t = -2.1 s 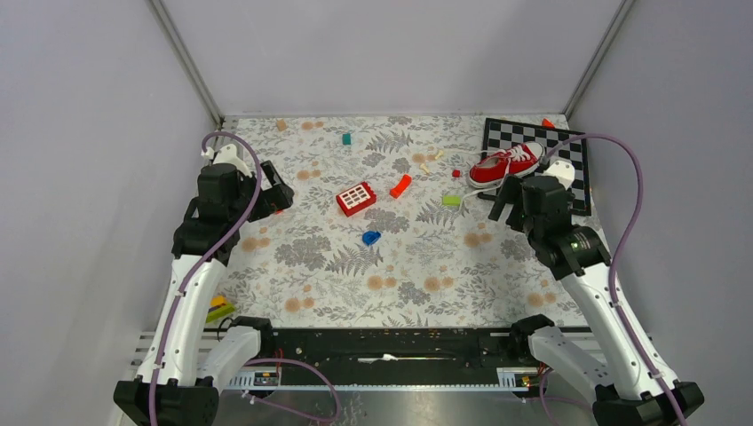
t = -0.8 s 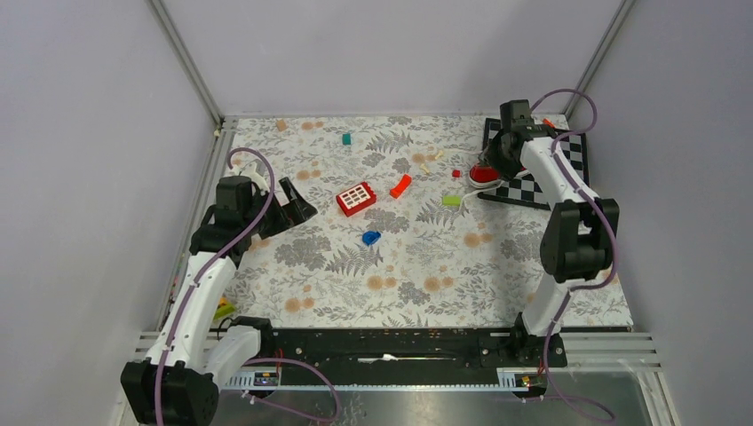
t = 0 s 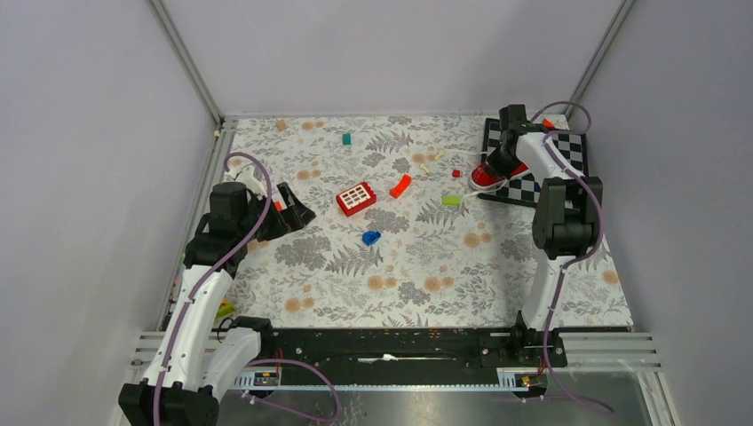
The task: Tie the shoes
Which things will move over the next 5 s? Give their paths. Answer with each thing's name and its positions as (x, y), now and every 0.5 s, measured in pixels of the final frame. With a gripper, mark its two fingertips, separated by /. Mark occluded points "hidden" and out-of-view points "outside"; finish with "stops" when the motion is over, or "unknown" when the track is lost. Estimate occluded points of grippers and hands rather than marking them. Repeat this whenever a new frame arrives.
red sneaker with white laces: (504, 168) (471, 207) (424, 267) (420, 261) (417, 259) stops
robot's left gripper: (285, 224)/(313, 213) (283, 221)/(311, 211) (288, 222)/(315, 210) (291, 223)/(317, 210) (286, 198)/(314, 185) (320, 230)/(348, 224) (349, 247)/(370, 238) (350, 250)/(370, 241) (350, 252)/(371, 243) (359, 256)/(379, 247) (372, 245)/(386, 240)
robot's right gripper: (492, 176)/(492, 176) (500, 179)/(500, 179) (445, 276)/(445, 276) (437, 221)/(437, 221) (427, 222)/(427, 222) (425, 240)/(450, 246) (443, 237)/(456, 240) (433, 253)/(445, 253) (450, 254)/(450, 254) (447, 280)/(453, 280) (464, 251)/(482, 255)

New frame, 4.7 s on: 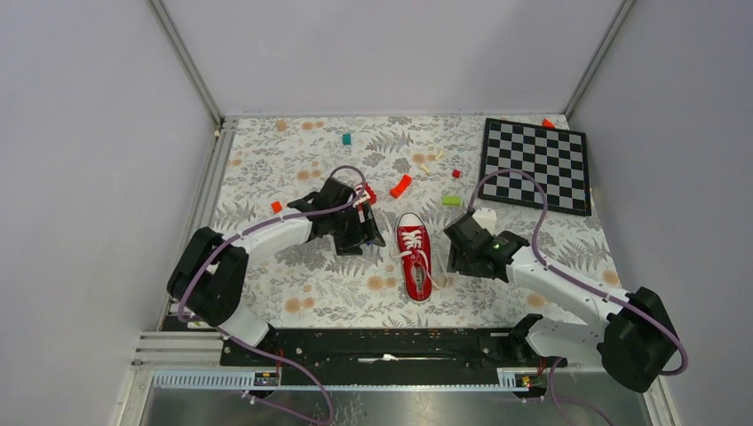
small blue toy block: (371, 238) hidden (364, 239) (322, 238) (309, 238) (309, 238) (309, 238) (309, 238) (309, 238) hidden hidden
robot's left gripper: (363, 252)/(383, 244) (380, 242)/(393, 237) (374, 239)/(386, 235) (341, 237)/(356, 229) (362, 237)/(380, 228) (367, 229)/(384, 219) (376, 228)/(391, 220) (381, 228)/(381, 228) (361, 254)/(361, 254) (365, 250)/(365, 250) (341, 273)/(369, 276)
robot's right gripper: (454, 265)/(473, 268) (464, 251)/(482, 255) (464, 252)/(482, 256) (452, 258)/(471, 260) (435, 257)/(451, 258) (446, 258)/(446, 258) (463, 256)/(463, 256) (471, 257)/(471, 257) (475, 260)/(484, 262) (443, 251)/(461, 252) (438, 244)/(459, 244)

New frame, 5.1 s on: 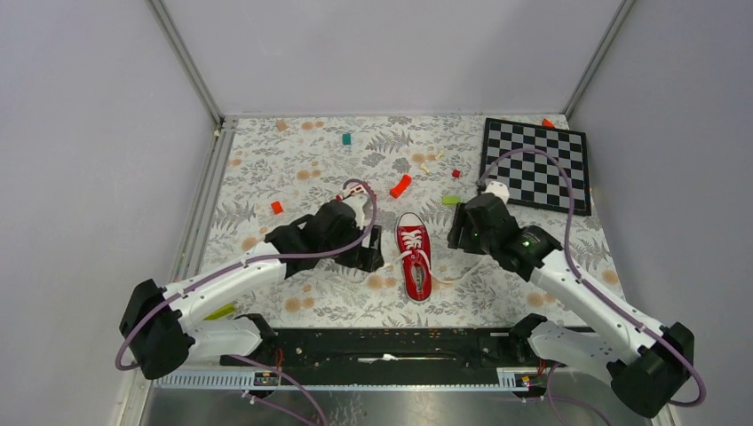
robot's left gripper: (356, 254)/(382, 262) (388, 251)/(401, 266) (390, 255)/(402, 270) (396, 265)/(396, 265) (402, 261)/(402, 261) (405, 267)/(405, 267) (400, 267)/(400, 267) (394, 268)/(394, 268) (388, 263)/(388, 263) (382, 261)/(382, 261) (377, 262)/(377, 262)
robot's right gripper: (449, 236)/(469, 239) (463, 235)/(484, 239) (459, 239)/(480, 242) (451, 258)/(472, 259) (435, 281)/(451, 278) (443, 277)/(443, 277) (454, 261)/(457, 261) (439, 273)/(452, 275) (422, 299)/(423, 300) (431, 276)/(447, 280) (447, 278)/(464, 289)

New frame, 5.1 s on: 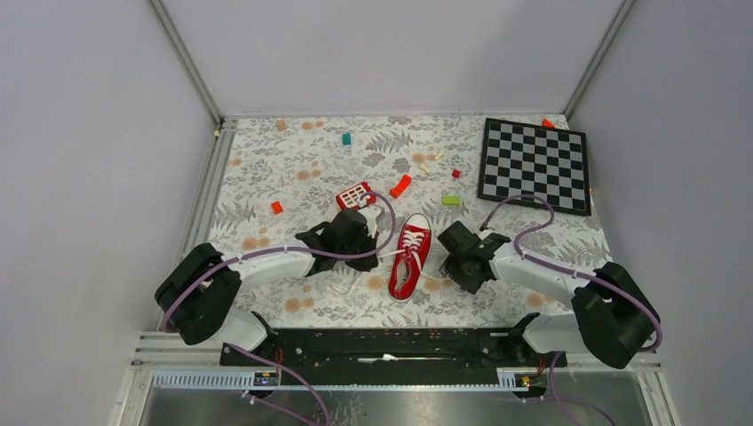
robot's left gripper: (376, 263)/(376, 263) (375, 261)/(375, 261) (371, 258)/(371, 258) (371, 250)/(371, 250) (373, 253)/(373, 253) (383, 274)/(383, 274) (400, 284)/(400, 284) (393, 260)/(393, 260) (398, 254)/(398, 254) stops
robot's right gripper: (447, 274)/(462, 285) (466, 269)/(466, 269) (477, 251)/(477, 251) (470, 255)/(470, 255) (453, 265)/(468, 273) (443, 259)/(459, 266) (449, 265)/(461, 267) (427, 270)/(440, 268) (413, 245)/(422, 243) (401, 242)/(411, 239) (401, 243)/(410, 241)

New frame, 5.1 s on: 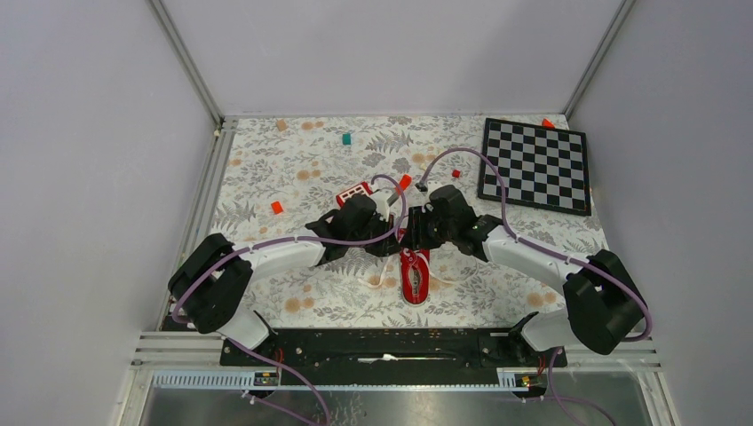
robot's right gripper: (402, 242)/(410, 241) (409, 239)/(409, 239) (419, 248)/(419, 248) (420, 247)/(420, 247) (415, 239)/(415, 239) stops

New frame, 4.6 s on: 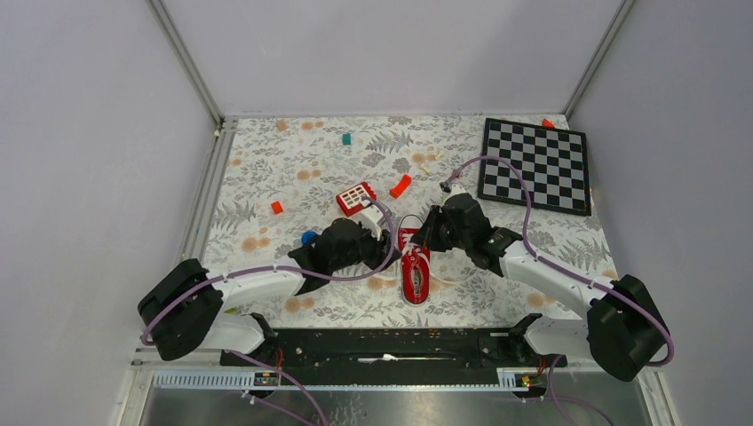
robot's left gripper: (394, 247)/(401, 252) (402, 243)/(409, 249) (406, 247)/(412, 252) (409, 248)/(414, 252) stops
robot's right gripper: (412, 238)/(412, 238) (412, 237)/(412, 237) (412, 237)/(412, 237) (412, 237)/(412, 237) (412, 237)/(412, 237) (412, 238)/(412, 238) (412, 237)/(413, 237) (415, 236)/(428, 238) (434, 281)/(434, 281) (419, 286)/(419, 286) (433, 277)/(444, 275)

